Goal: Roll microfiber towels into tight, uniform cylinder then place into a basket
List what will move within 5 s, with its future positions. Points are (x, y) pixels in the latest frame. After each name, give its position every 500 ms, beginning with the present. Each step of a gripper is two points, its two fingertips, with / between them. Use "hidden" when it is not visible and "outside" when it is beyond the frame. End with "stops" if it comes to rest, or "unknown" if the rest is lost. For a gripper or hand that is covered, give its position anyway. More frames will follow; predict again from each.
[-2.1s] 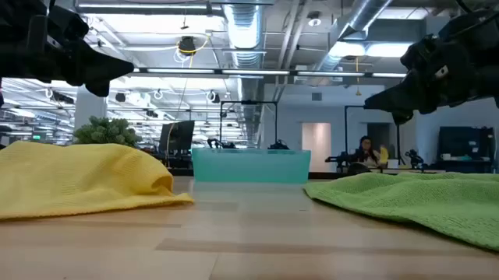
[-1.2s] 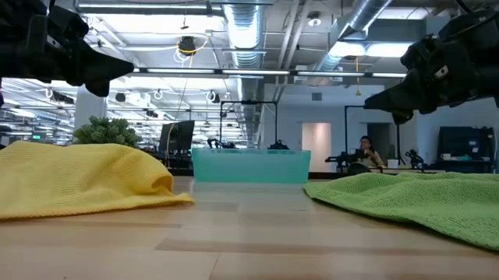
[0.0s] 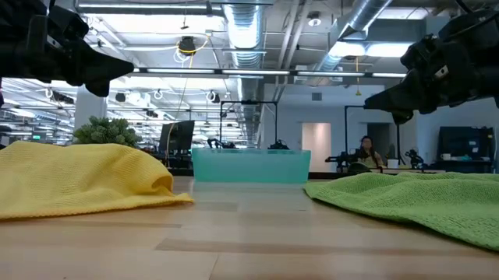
robot's left gripper: (133, 68)/(133, 68) (133, 68)/(133, 68) (133, 68)/(133, 68) (133, 68)/(133, 68) (133, 68)/(133, 68) (133, 68)/(133, 68) (133, 68)/(133, 68) (133, 68)/(133, 68) (132, 59)/(130, 55) (135, 52)/(126, 38) outside

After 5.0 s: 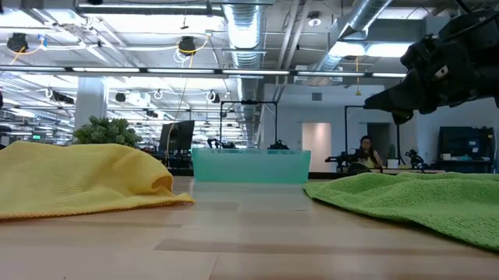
yellow microfiber towel: (81, 180) (81, 180) (81, 180) (81, 180) (81, 180) (81, 180) (81, 180) (81, 180) (80, 180) (81, 181) (92, 183)
robot's left gripper: outside (140, 19)/(125, 4) (91, 39)/(65, 16) outside outside outside outside outside outside outside outside

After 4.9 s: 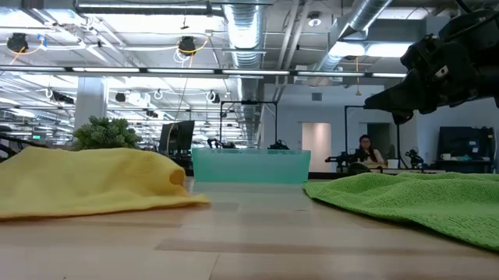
robot's right gripper: (362, 103)/(361, 104) (361, 103)/(360, 104) (364, 101)/(363, 102) (360, 55)/(359, 57) outside outside/(309, 4) (258, 56)/(252, 61) (205, 115)/(199, 109) (194, 146)/(188, 135) (180, 166)/(176, 155) (182, 212)/(178, 195)

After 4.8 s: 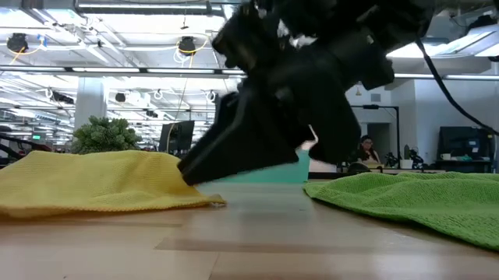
yellow microfiber towel: (98, 184) (98, 184) (92, 173) (121, 118) (122, 133) (123, 147) (126, 158) (135, 146) (137, 135) (127, 159) (136, 163)
robot's right gripper: (181, 187)/(176, 173) (190, 217)/(187, 207) (214, 192)/(214, 191) (242, 62)/(241, 63) (272, 16)/(271, 20) (244, 117)/(244, 118) (243, 143)/(243, 143) (242, 88)/(242, 88) (253, 62)/(253, 62) (252, 150)/(253, 151) (257, 139)/(258, 140)

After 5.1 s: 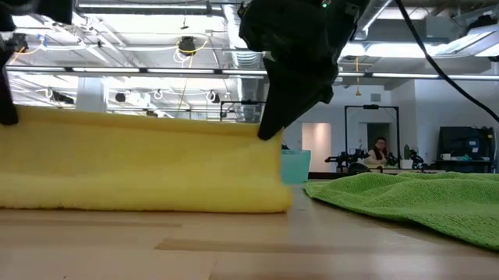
yellow microfiber towel: (139, 163) (143, 170) (147, 145) (148, 137) (145, 154) (145, 168) (144, 178) (142, 185) (146, 190) (150, 194) (151, 194)
robot's left gripper: outside outside outside outside outside outside outside (9, 137)/(2, 146) (9, 133)/outside (6, 150)/outside (8, 177)/(8, 177)
robot's right gripper: (260, 142)/(261, 142) (261, 151)/(261, 151) (271, 91)/(272, 91) (276, 81)/(276, 82) (267, 127)/(267, 127) (262, 142)/(263, 142) (254, 172)/(255, 172) (252, 177)/(257, 177) (255, 160)/(262, 161) (246, 144)/(249, 145) (237, 189)/(241, 187)

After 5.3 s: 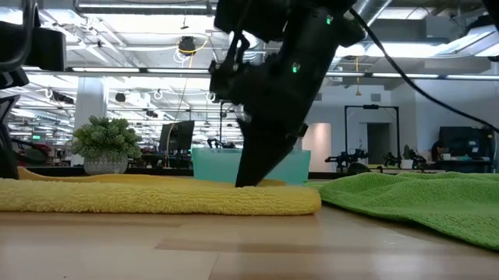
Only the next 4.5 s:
yellow microfiber towel: (153, 195) (153, 195) (153, 195) (153, 195) (153, 195) (154, 196) (159, 197) (160, 197) (139, 192) (129, 190)
robot's left gripper: (9, 178)/(9, 178) (54, 146)/(54, 146) (90, 82)/(90, 82) (65, 136)/(65, 136) (67, 176)/(67, 176) (71, 177)/(71, 177) (85, 131)/(85, 131) (78, 190)/(78, 190) (86, 182)/(86, 182) (120, 158)/(120, 158)
robot's right gripper: (233, 197)/(237, 194) (234, 197)/(238, 195) (234, 198)/(239, 196) (234, 198)/(238, 196) (233, 198)/(238, 196) (234, 199)/(238, 196) (239, 194)/(242, 192) (240, 193)/(244, 191) (254, 185)/(256, 183) (298, 150)/(298, 146)

